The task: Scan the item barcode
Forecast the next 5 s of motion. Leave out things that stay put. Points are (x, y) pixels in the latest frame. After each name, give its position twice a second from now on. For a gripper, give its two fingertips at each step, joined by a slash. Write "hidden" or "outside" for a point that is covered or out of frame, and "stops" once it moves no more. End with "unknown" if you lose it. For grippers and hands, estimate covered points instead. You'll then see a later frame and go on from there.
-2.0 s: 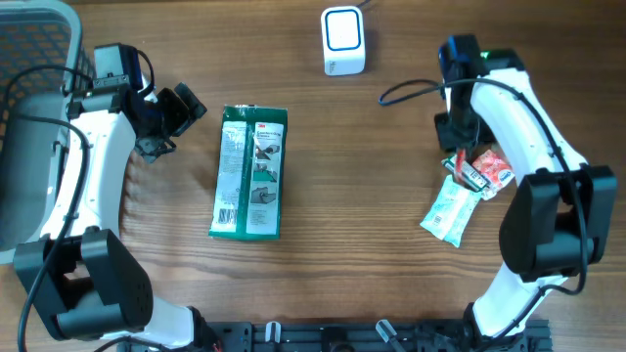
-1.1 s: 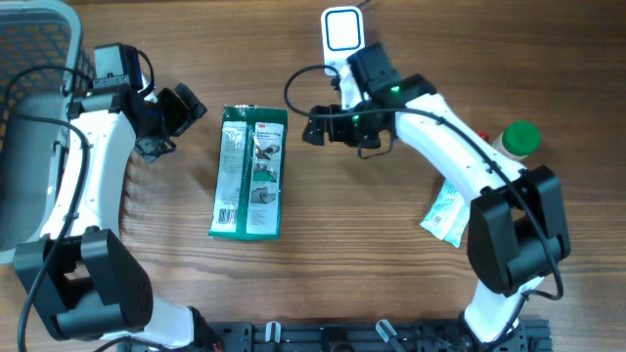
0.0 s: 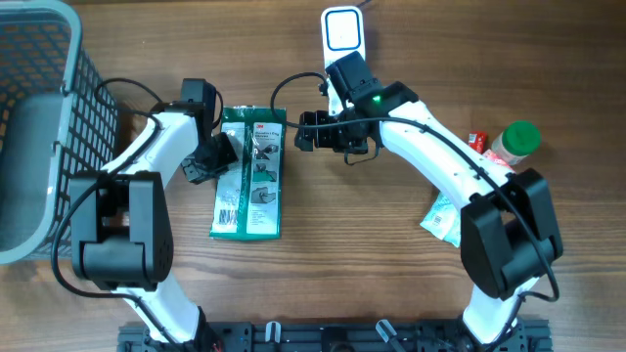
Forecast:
green 3M gloves packet: (249, 172) (249, 172) (237, 177) (243, 175) (284, 129) (306, 87) (329, 44) (352, 2) (339, 10) (324, 17) (336, 26)
robot's left gripper: (221, 173)/(221, 173) (222, 173)/(222, 173) (221, 172)/(221, 172) (221, 171)/(221, 171) (182, 136)/(204, 127) (172, 141)/(214, 124) stops
robot's right gripper: (297, 142)/(333, 145) (277, 159)/(308, 162) (232, 183)/(249, 185) (248, 183)/(249, 183) (281, 146)/(283, 145) (301, 52)/(302, 50) outside outside (332, 14)/(333, 12) (314, 29)/(315, 28) (320, 34)/(321, 33)

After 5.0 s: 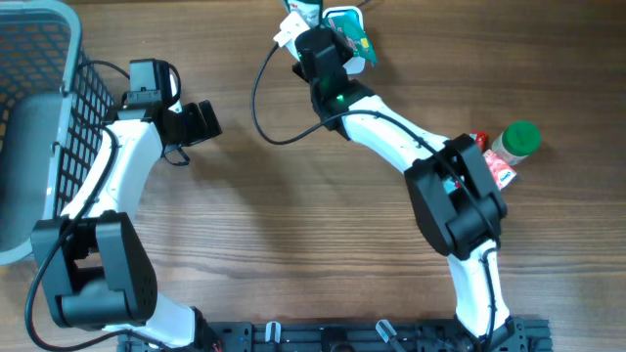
green 3M gloves packet: (336, 26) (384, 76) (390, 164) (384, 192) stops
robot's right gripper: (320, 34)/(321, 33) (374, 101)/(381, 97) (366, 171)/(410, 159) (352, 134)/(395, 122) (345, 112)/(388, 100) (346, 106)/(391, 93) (416, 90)/(484, 67) (546, 211)/outside (521, 182)/(600, 178) (462, 171)/(518, 166) (450, 179)/(501, 177)

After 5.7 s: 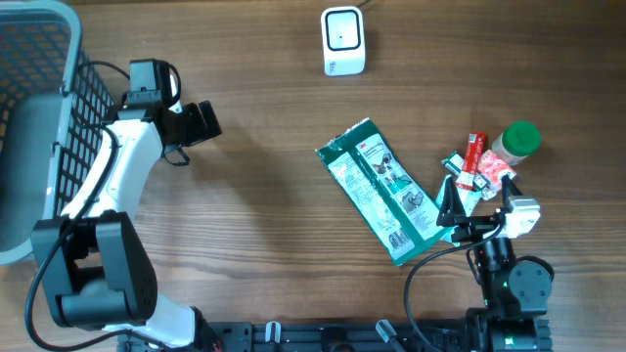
robot's left gripper: (172, 141)/(215, 124) (158, 122)/(204, 105) (80, 151)/(147, 135) (102, 246)/(167, 235) (103, 185)/(167, 182) (130, 173)/(184, 171) (155, 183)/(201, 176) (159, 189)/(209, 183) stops

